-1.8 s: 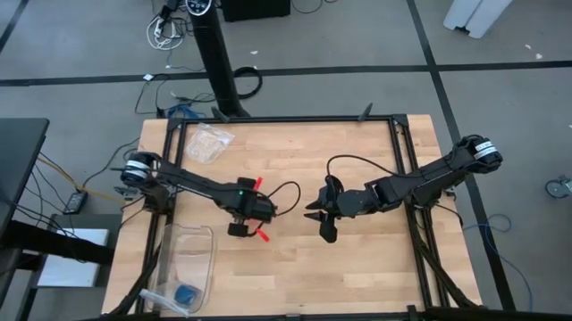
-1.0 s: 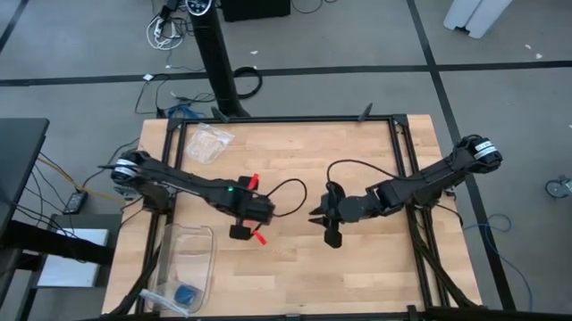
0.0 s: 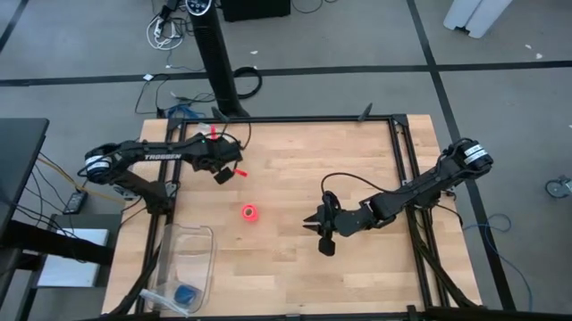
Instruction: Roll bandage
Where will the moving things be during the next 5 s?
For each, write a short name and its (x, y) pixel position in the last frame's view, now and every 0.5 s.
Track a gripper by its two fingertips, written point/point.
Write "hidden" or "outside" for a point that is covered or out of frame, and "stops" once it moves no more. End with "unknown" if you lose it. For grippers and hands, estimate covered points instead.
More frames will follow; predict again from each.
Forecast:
clear plastic zip bag: (208, 144) (210, 143) (211, 143) (242, 149) (283, 169) (292, 179) (293, 185) (294, 189) (297, 191) stops
robot's left gripper: (210, 154)/(215, 161) (208, 151)/(214, 159) (205, 155)/(209, 162) (231, 171)/(231, 172) (280, 185)/(280, 186) (292, 192)/(293, 197) (286, 177)/(289, 184) (281, 164)/(283, 169) (284, 174)/(287, 179) (295, 179)/(295, 179) (292, 182)/(292, 183)
robot's right gripper: (304, 226)/(305, 221) (304, 225)/(304, 221) (303, 225)/(303, 221) (312, 225)/(313, 221) (324, 214)/(325, 213) (316, 199)/(319, 196) (315, 206)/(321, 202) (311, 207)/(316, 202) (311, 210)/(315, 204) (313, 213)/(316, 206) (320, 199)/(326, 195)

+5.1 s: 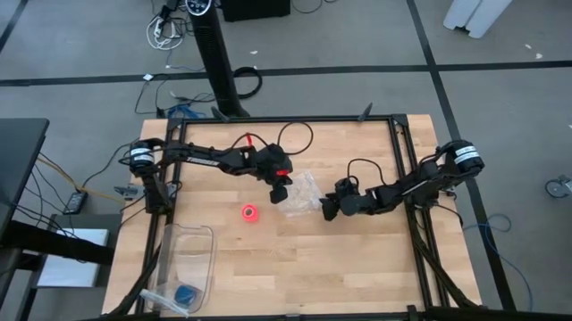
clear plastic zip bag: (299, 194) (297, 200) (298, 209) (301, 212) (302, 218) (303, 223) (305, 223) (307, 218) (307, 212) stops
robot's left gripper: (292, 182)/(292, 183) (293, 181)/(293, 182) (294, 173)/(294, 174) (286, 184)/(286, 185) (284, 191)/(282, 202) (284, 189)/(283, 200) (284, 188)/(283, 199) (287, 185)/(286, 197) (290, 193)/(287, 205) (291, 197)/(289, 202) (290, 196)/(290, 196)
robot's right gripper: (320, 200)/(326, 195) (317, 201)/(319, 200) (317, 199)/(317, 199) (321, 199)/(321, 199) (320, 201)/(320, 201) (325, 216)/(329, 209) (327, 213)/(328, 212) (326, 203)/(326, 203) stops

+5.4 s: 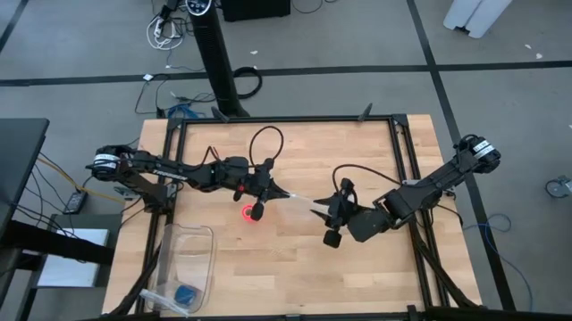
robot's right gripper: (312, 209)/(315, 201) (299, 205)/(301, 197) (295, 206)/(297, 198) (297, 203)/(297, 202) (301, 206)/(301, 205) (296, 207)/(298, 199) (295, 203)/(296, 200) (297, 202)/(297, 201) (308, 207)/(308, 207) (324, 209)/(325, 208) (339, 219)/(340, 214)

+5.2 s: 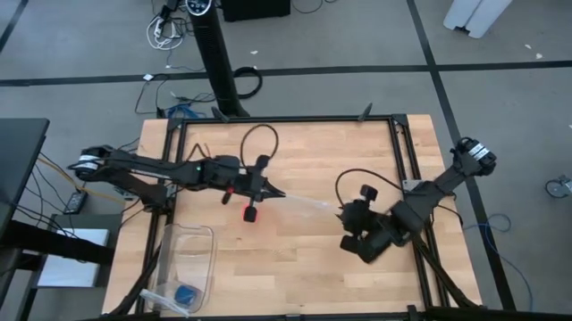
clear plastic zip bag: (308, 209) (304, 207) (299, 206) (297, 205) (295, 204) (295, 203) (293, 203) (289, 200) (288, 199) (288, 198) (292, 191)
robot's left gripper: (286, 195)/(285, 196) (278, 195)/(278, 195) (277, 194)/(277, 194) (277, 194)/(277, 194) (278, 189)/(277, 192) (274, 194)/(271, 203) (274, 199)/(274, 199) (280, 200)/(280, 200) (283, 198)/(283, 198) (284, 197)/(284, 197) (282, 187)/(282, 187)
robot's right gripper: (338, 215)/(341, 208) (330, 208)/(333, 202) (328, 218)/(331, 211) (319, 212)/(322, 205) (314, 201)/(314, 201) (317, 204)/(317, 204) (311, 207)/(311, 207) (294, 197)/(294, 197) (289, 198)/(289, 198) (288, 198)/(288, 198) (301, 197)/(302, 193)

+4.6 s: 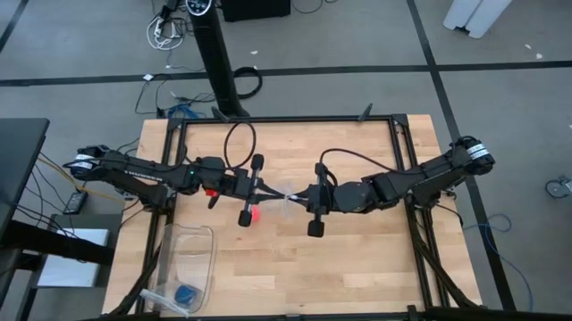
clear plastic zip bag: (288, 198) (293, 190) (275, 173) (272, 169) (272, 170) (272, 171) (273, 172) (273, 175) (273, 176) (273, 178) (272, 180)
pink bandage roll: (249, 213) (249, 213) (249, 213) (249, 213) (249, 212) (249, 212) (255, 208) (288, 189) (292, 175) (285, 183) (279, 190)
robot's left gripper: (284, 196)/(284, 196) (281, 184)/(281, 184) (270, 171)/(270, 171) (265, 171)/(265, 171) (266, 172)/(266, 172) (267, 172)/(267, 172) (268, 173)/(268, 173) (271, 178)/(271, 179) (273, 180)/(273, 181) stops
robot's right gripper: (288, 197)/(288, 197) (306, 196)/(308, 190) (315, 198)/(319, 188) (280, 228)/(281, 217) (253, 223)/(257, 207) (247, 218)/(252, 203) (249, 221)/(251, 212) (287, 197)/(291, 186) (294, 179)/(298, 170) (289, 186)/(292, 176) (281, 196)/(284, 186)

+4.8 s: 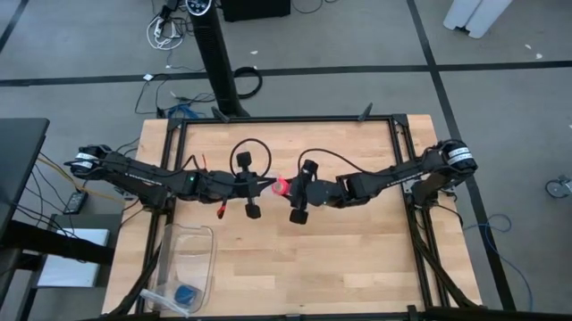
clear plastic zip bag: (273, 179) (270, 180) (268, 175) (270, 179) (278, 186) (283, 193) (286, 197) (291, 201) (298, 202) (300, 207) (299, 209)
pink bandage roll: (281, 187) (278, 191) (281, 183) (278, 184) (282, 188) (285, 192) (285, 197) (288, 202) (294, 202) (293, 208) (292, 210)
robot's left gripper: (276, 179)/(276, 180) (275, 181)/(275, 181) (273, 187)/(273, 187) (275, 190)/(275, 190) (279, 192)/(279, 192) (277, 187)/(277, 187) (281, 190)/(281, 190) (287, 193)/(287, 193) (284, 197)/(284, 197) (284, 200)/(284, 200) (277, 196)/(277, 196)
robot's right gripper: (281, 192)/(284, 182) (277, 201)/(279, 191) (280, 187)/(285, 179) (277, 192)/(280, 184) (278, 202)/(280, 189) (286, 197)/(288, 187) (284, 203)/(285, 192) (286, 208)/(287, 198) (286, 208)/(288, 193) (311, 193)/(315, 175) (317, 216)/(320, 199)

